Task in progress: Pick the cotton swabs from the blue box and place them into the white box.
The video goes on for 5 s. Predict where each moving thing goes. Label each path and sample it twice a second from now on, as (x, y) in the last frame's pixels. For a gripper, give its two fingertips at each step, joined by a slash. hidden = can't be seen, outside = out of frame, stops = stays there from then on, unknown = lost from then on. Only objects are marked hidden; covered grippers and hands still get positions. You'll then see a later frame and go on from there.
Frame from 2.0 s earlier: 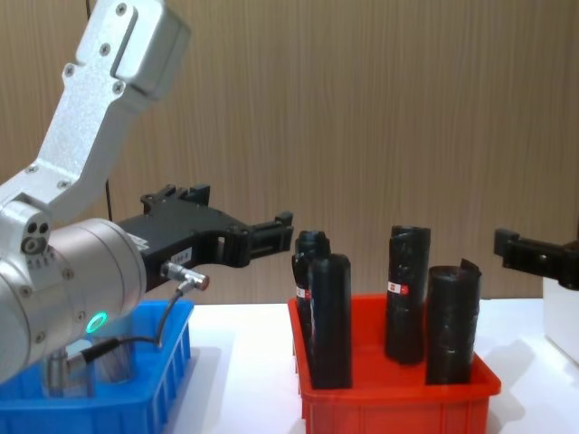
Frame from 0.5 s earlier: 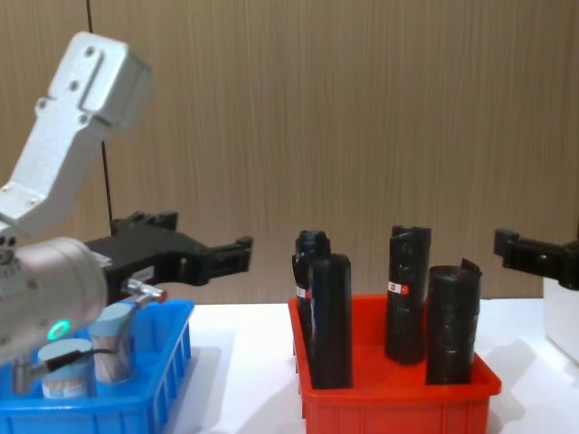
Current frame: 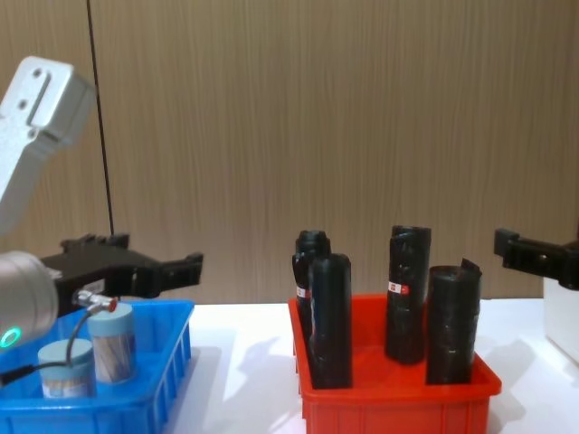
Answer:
cotton swab jar with blue lid: (68, 374) (68, 374) (68, 374) (68, 374) (68, 374) (70, 374) (77, 366) (100, 332) (122, 297) (168, 280) (220, 268)
left gripper: (196, 262)/(121, 242) (152, 294)/(75, 278) (115, 318)/(34, 307) (101, 334)/(22, 327) (101, 344)/(27, 338) (106, 356)/(48, 350) (107, 353)/(63, 347) (128, 316)/(81, 308) (149, 278)/(100, 269) (193, 259)/(146, 249) (241, 246)/(199, 234)

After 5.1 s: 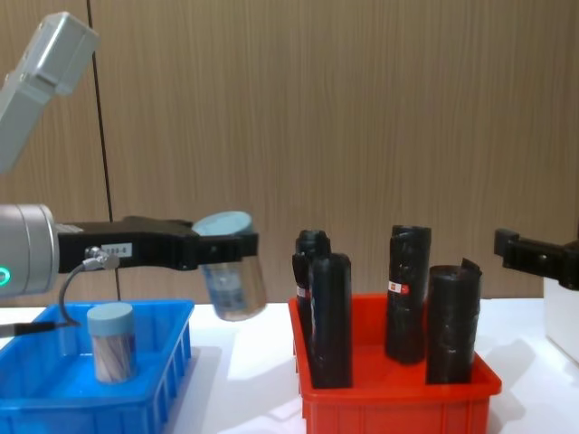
cotton swab jar with blue lid: (231, 266) (289, 262) (324, 249) (337, 244) (339, 243) (340, 242) (340, 242) (340, 242) (340, 242) (338, 243) (332, 245)
left gripper: (251, 243)/(210, 231) (303, 237)/(266, 225) (339, 221)/(304, 210) (350, 215)/(315, 204) (353, 214)/(317, 203) stops
right gripper: (501, 241)/(577, 225) (501, 241)/(577, 225) (501, 241)/(577, 225) (490, 244)/(572, 227) (461, 252)/(532, 227) (428, 260)/(487, 227) (397, 272)/(447, 232) (371, 282)/(415, 240) (342, 295)/(389, 249) (320, 296)/(372, 251) (311, 286)/(347, 251)

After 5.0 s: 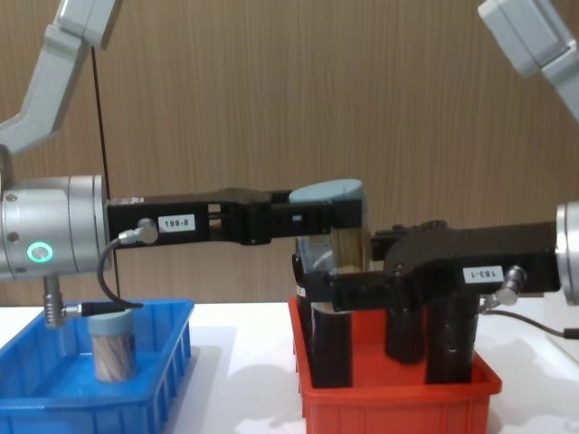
cotton swab jar with blue lid: (332, 245) (327, 247) (348, 241) (447, 227) (555, 201) hidden hidden hidden hidden hidden hidden
left gripper: (355, 213)/(318, 203) (358, 216)/(317, 200) (358, 216)/(317, 200) (358, 216)/(317, 200) (358, 216)/(317, 200) (358, 216)/(317, 200) (358, 216)/(317, 200) (358, 217)/(316, 200) (359, 223)/(314, 205) (358, 239)/(303, 218) (348, 248)/(285, 222)
right gripper: (311, 286)/(347, 251) (306, 287)/(343, 252) (326, 279)/(364, 246) (424, 259)/(466, 232) (525, 231)/(575, 210) outside outside outside outside outside (562, 273)/(577, 254)

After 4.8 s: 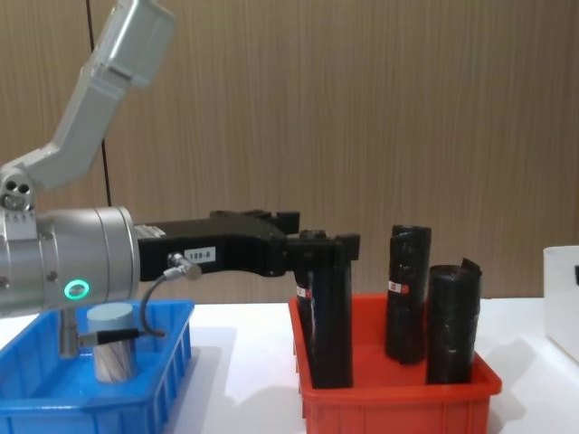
left gripper: (353, 247)/(293, 222) (340, 249)/(273, 222) (323, 244)/(249, 215) (300, 231)/(220, 202) (287, 222)/(204, 195) stops
right gripper: (577, 276)/(577, 258) (536, 268)/(577, 250) (503, 244)/(577, 228) (502, 242)/(577, 226) (501, 242)/(577, 225) (500, 242)/(577, 226) (490, 264)/(567, 249) (467, 290)/(546, 277) (451, 295)/(521, 282) (436, 295)/(496, 283) (422, 296)/(470, 283)

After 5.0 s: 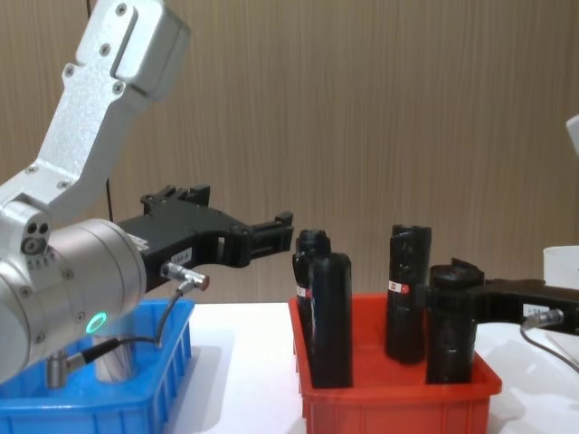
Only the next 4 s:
black garbage bag roll: (452, 336) (448, 330) (454, 273) (518, 204) hidden hidden hidden hidden hidden
right gripper: (422, 296)/(470, 283) (416, 285)/(466, 272) (429, 219)/(476, 209) (491, 150)/(539, 142) (576, 114)/(577, 108) outside outside outside outside

